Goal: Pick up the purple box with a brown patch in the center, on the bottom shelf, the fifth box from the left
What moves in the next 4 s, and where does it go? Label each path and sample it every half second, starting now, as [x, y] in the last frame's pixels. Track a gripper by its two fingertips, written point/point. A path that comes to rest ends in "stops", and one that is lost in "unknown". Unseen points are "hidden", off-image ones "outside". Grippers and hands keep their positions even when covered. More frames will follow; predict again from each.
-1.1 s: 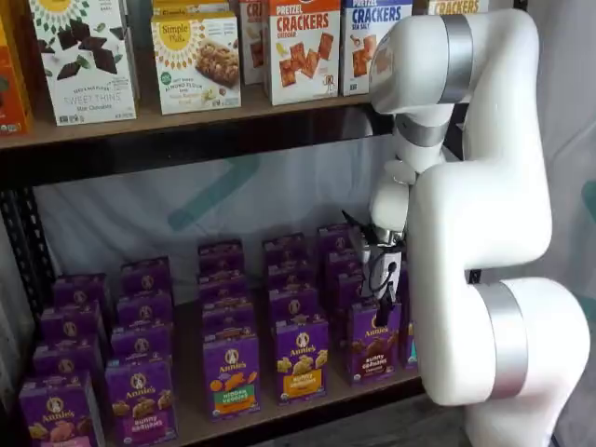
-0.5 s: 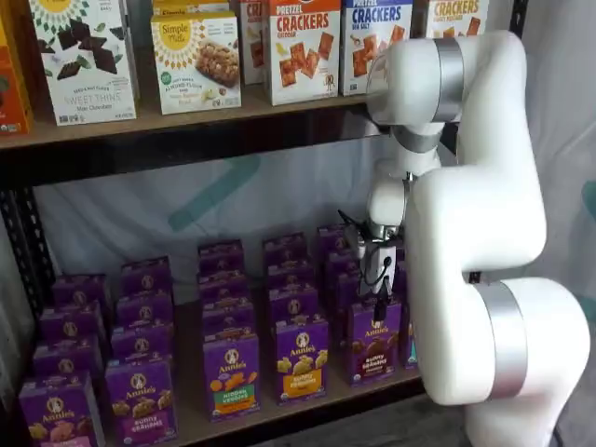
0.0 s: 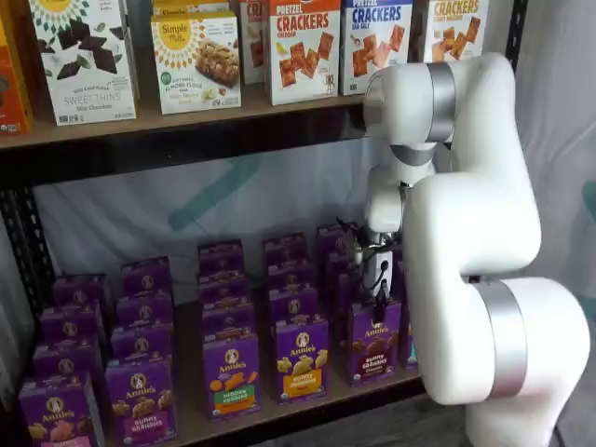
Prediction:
robot gripper: [378, 323]/[369, 303] [381, 332]/[371, 312] [380, 337]/[371, 317] [378, 338]/[372, 322] [377, 337]/[372, 325] stops

